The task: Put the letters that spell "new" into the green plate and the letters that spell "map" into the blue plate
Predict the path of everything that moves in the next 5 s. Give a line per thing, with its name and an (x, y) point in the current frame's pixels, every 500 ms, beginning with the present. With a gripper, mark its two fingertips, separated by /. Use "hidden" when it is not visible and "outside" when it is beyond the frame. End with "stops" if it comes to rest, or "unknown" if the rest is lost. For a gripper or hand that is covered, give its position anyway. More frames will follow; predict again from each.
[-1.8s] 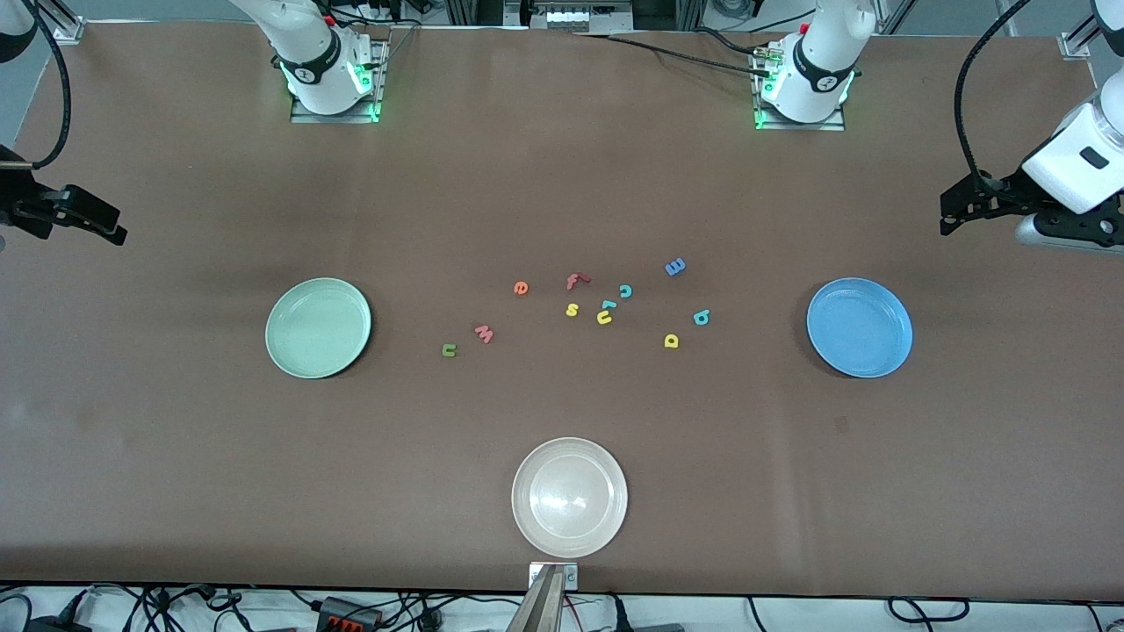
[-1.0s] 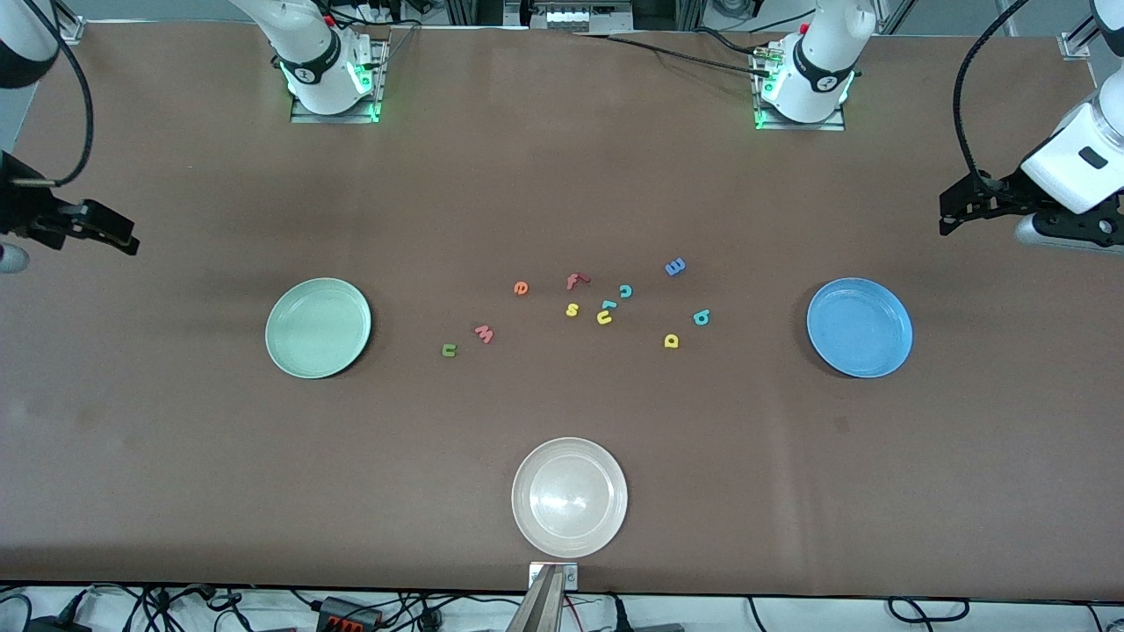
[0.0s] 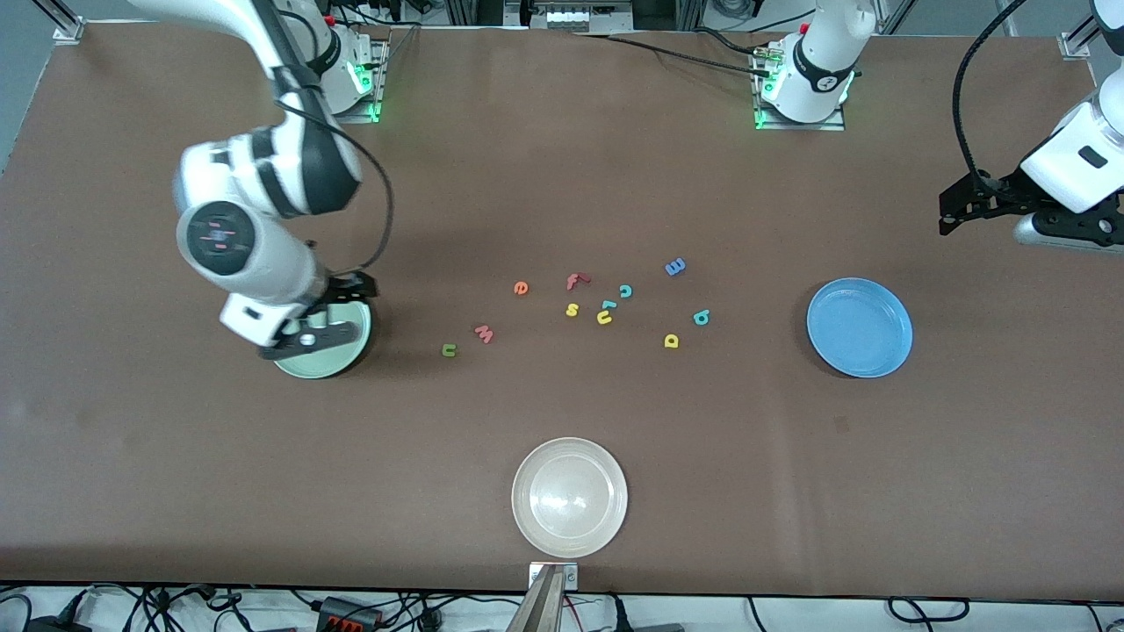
robot's left gripper: (943, 230)/(1017, 239) (943, 230)/(1017, 239) (943, 230)/(1017, 239) (918, 239)/(989, 250) (815, 282)/(872, 299) (734, 317)/(786, 324) (664, 336)/(712, 340) (639, 336)/(684, 338) (649, 338)/(681, 339) (663, 342)/(676, 342) (738, 351)/(753, 352)
robot's right gripper: (305, 312)/(360, 300) (389, 332)/(437, 318) (429, 349)/(467, 337) (434, 353)/(462, 344) (433, 355)/(456, 349) (433, 355)/(454, 350) (439, 355)/(451, 352) (429, 359)/(442, 356) (340, 337)/(354, 336) (316, 323)/(329, 321) (304, 327)/(338, 322)

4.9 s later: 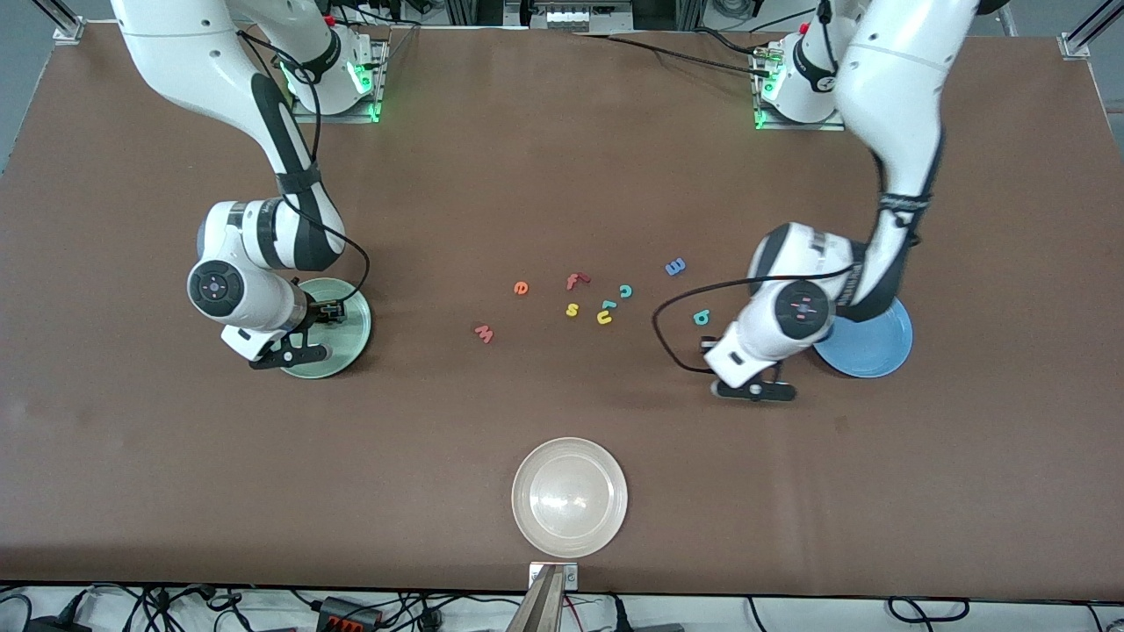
robot's left gripper: (716, 355)/(730, 356) (807, 331)/(821, 332) (829, 321)/(843, 322) (832, 324)/(871, 332) (757, 318)/(802, 341) (691, 300)/(728, 327) (689, 306)/(724, 334) (689, 309)/(712, 327) (696, 315)/(707, 325) (773, 320)/(785, 329) (849, 308)/(862, 314)
robot's right gripper: (309, 323)/(336, 319) (349, 331)/(398, 320) (456, 304)/(500, 298) (493, 289)/(523, 291) (503, 281)/(530, 286) (508, 279)/(532, 284) (511, 284)/(533, 289) (512, 286)/(531, 290) (515, 289)/(528, 291) (479, 310)/(492, 313) (385, 321)/(400, 323)

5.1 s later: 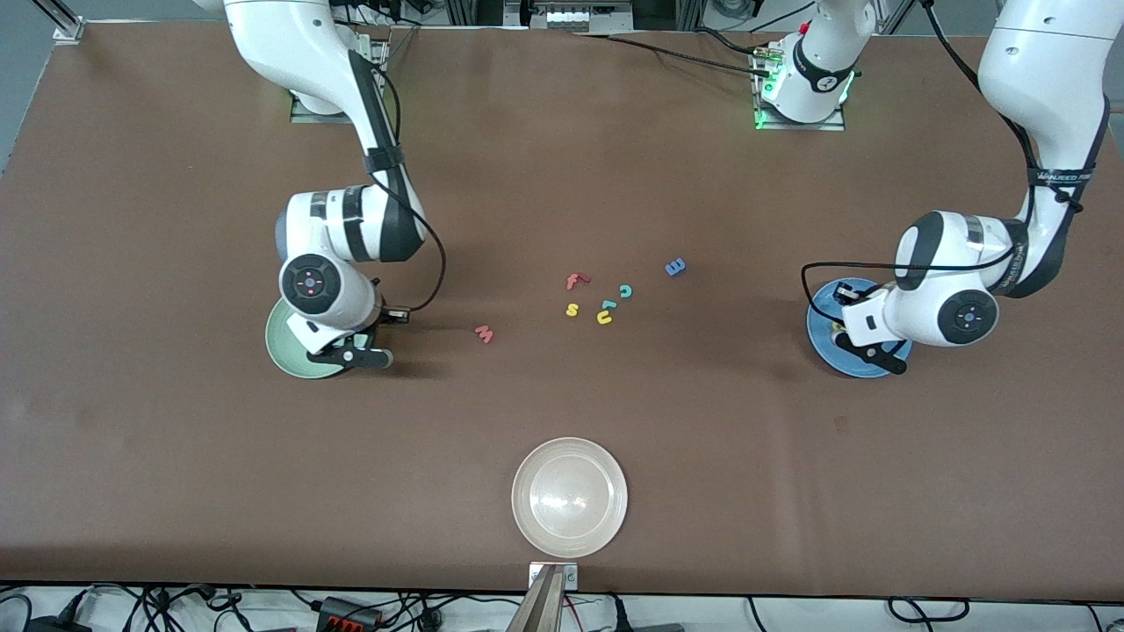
robot's left gripper: (843, 300)/(855, 306) (821, 286)/(858, 301) (725, 260)/(772, 272) (670, 249)/(710, 273) (665, 257)/(699, 283) (662, 255)/(682, 272) (675, 264)/(684, 272) (758, 283)/(771, 289) (860, 314)/(874, 320) (859, 319)/(884, 329) (860, 325)/(910, 342)
robot's right gripper: (373, 317)/(387, 319) (353, 297)/(367, 298) (325, 310)/(339, 310) (336, 317)/(351, 317) (325, 329)/(371, 328) (390, 340)/(433, 319) (445, 342)/(472, 320) (465, 340)/(487, 320) (471, 343)/(492, 324) (475, 341)/(492, 325) (473, 340)/(483, 331)

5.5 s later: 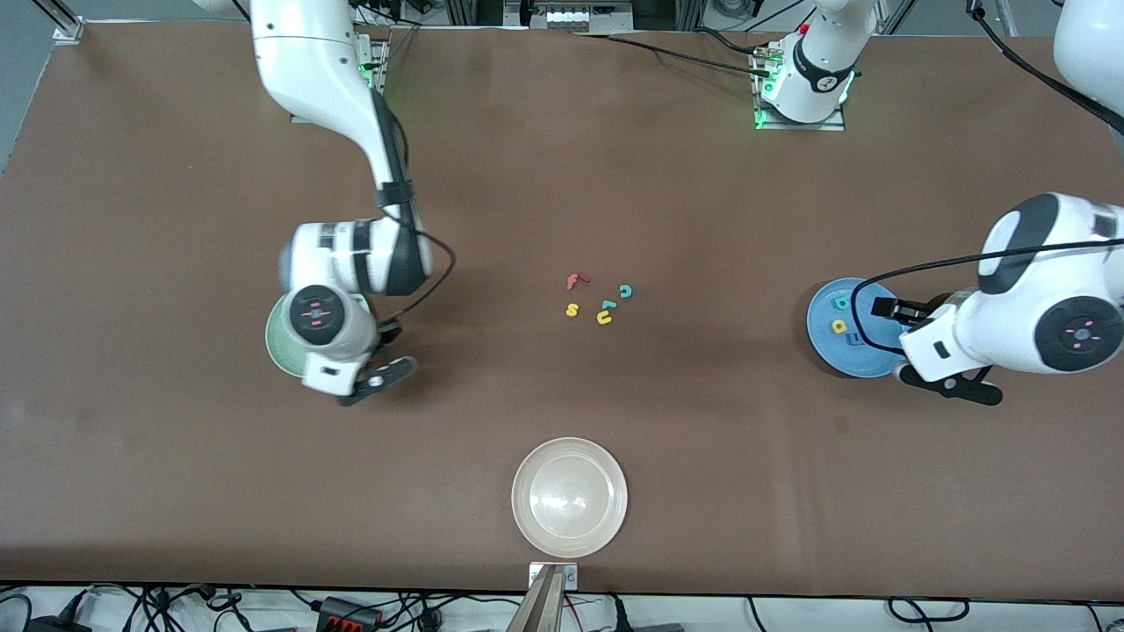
robot's left gripper: (883, 309)/(942, 323) (900, 274)/(962, 285) (948, 250)/(1017, 255) (938, 225)/(1007, 231) stops
robot's right gripper: (360, 353)/(373, 346) (286, 329)/(299, 323) (282, 328)/(295, 323) (289, 333)/(312, 323) (264, 350)/(310, 331) (268, 356)/(314, 339) (268, 352)/(319, 345) (152, 303)/(213, 304) (23, 267)/(91, 278) (27, 261)/(97, 269) (34, 232)/(103, 238)

